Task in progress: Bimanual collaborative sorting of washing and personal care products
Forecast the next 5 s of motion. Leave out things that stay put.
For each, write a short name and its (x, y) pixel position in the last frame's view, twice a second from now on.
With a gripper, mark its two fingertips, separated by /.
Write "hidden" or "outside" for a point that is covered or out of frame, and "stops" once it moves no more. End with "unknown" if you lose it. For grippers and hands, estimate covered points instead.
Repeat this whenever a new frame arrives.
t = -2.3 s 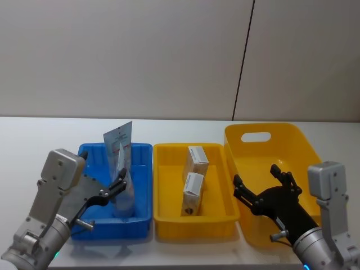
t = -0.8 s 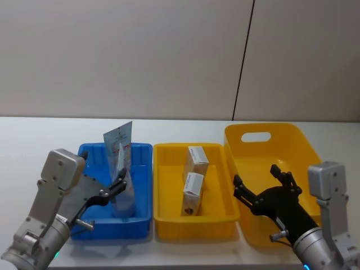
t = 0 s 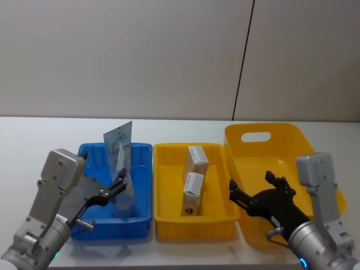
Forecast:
small beige and white carton: (192, 195) (192, 195) (192, 195) (192, 195) (192, 195) (192, 195) (191, 195) (189, 194) (188, 193) (183, 181) (181, 151)
robot's right gripper: (231, 181)/(266, 171) (216, 182)/(251, 171) (192, 184)/(226, 168) (178, 192)/(210, 175) (175, 193)/(206, 178) (173, 195)/(204, 181) (172, 195)/(203, 182) (175, 193)/(198, 183) (181, 191)/(193, 186) (176, 183)/(188, 178) (173, 147)/(186, 143)

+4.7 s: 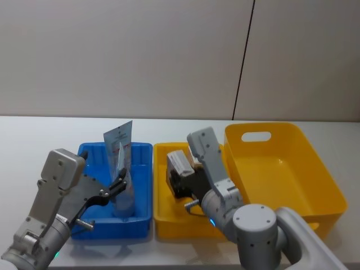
small beige and white carton: (179, 173) (182, 137) (212, 111) (241, 120) (262, 140) (289, 123) (295, 134) (298, 158) (305, 199) (302, 198) (301, 197)
robot's right gripper: (174, 172)/(185, 167) (177, 132)/(189, 128) (206, 101)/(219, 98) (235, 114)/(248, 112) (256, 133)/(269, 131) (284, 116)/(298, 115) (289, 128)/(303, 126) (287, 142)/(304, 139) (279, 148)/(312, 142) stops

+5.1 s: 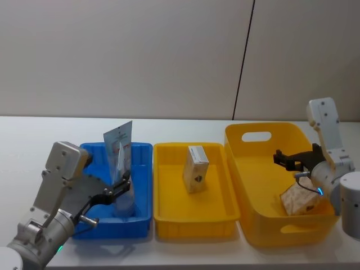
robot's left gripper: (92, 156)/(127, 173) (91, 160)/(126, 175) (97, 163)/(130, 177) (102, 162)/(134, 175) (104, 164)/(136, 176) (106, 164)/(138, 176) (106, 163)/(138, 175) (106, 163)/(138, 175) (108, 164)/(140, 177) (110, 165)/(140, 177) (117, 168)/(134, 174)

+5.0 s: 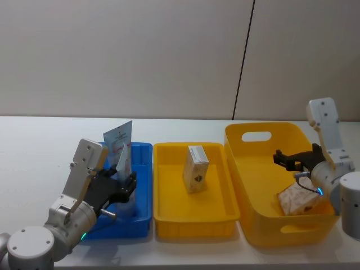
small beige and white carton: (300, 198) (295, 203) stops
light blue tube with red logo: (125, 184) (125, 184) (121, 174) (115, 159) (121, 141) (141, 126) (161, 117) (173, 111) (177, 109) (179, 109) (181, 114)
robot's left gripper: (117, 168)/(134, 174) (121, 170)/(129, 173) (117, 168)/(125, 171) (108, 147)/(116, 150) (115, 127)/(123, 130) (136, 113)/(144, 118) (160, 104)/(166, 110) (172, 99)/(178, 104) (175, 94)/(181, 99) (178, 96)/(184, 101) (179, 102)/(185, 107)
robot's right gripper: (278, 150)/(313, 143) (278, 150)/(313, 143) (278, 150)/(313, 143) (278, 150)/(313, 143) (274, 147)/(308, 139) (254, 134)/(286, 122) (230, 124)/(260, 106) (215, 137)/(239, 110) (221, 159)/(242, 130) (215, 159)/(238, 130) (206, 159)/(230, 131)

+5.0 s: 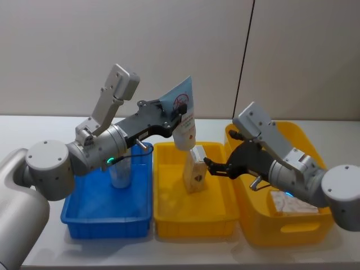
light blue tube with red logo: (181, 114) (185, 119) (186, 122) (186, 125) (186, 126) (186, 126) (186, 127) (184, 126) (199, 116) (226, 101) (253, 86)
robot's left gripper: (179, 102)/(185, 107) (183, 106)/(189, 111) (184, 112)/(190, 117) (184, 114)/(190, 119) (184, 115)/(190, 120) (184, 115)/(190, 120) (184, 116)/(190, 120) (183, 113)/(194, 122) (177, 108)/(200, 127) stops
robot's right gripper: (206, 159)/(230, 131) (193, 159)/(218, 133) (187, 153)/(212, 128) (180, 153)/(205, 128) (173, 151)/(197, 127) (173, 146)/(190, 129) (176, 142)/(186, 133) (176, 142)/(185, 133) (183, 137)/(190, 131) (213, 121)/(220, 116) (249, 101)/(257, 97)

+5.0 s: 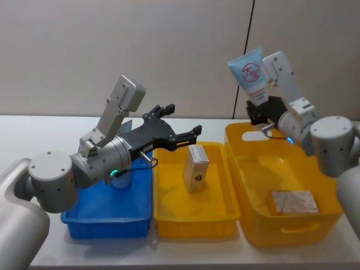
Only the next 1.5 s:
light blue tube with red logo: (253, 86) (257, 96) (262, 115) (261, 155)
robot's right gripper: (249, 101)/(257, 97) (257, 108)/(263, 104) (261, 131)/(267, 127) (266, 153)/(275, 147)

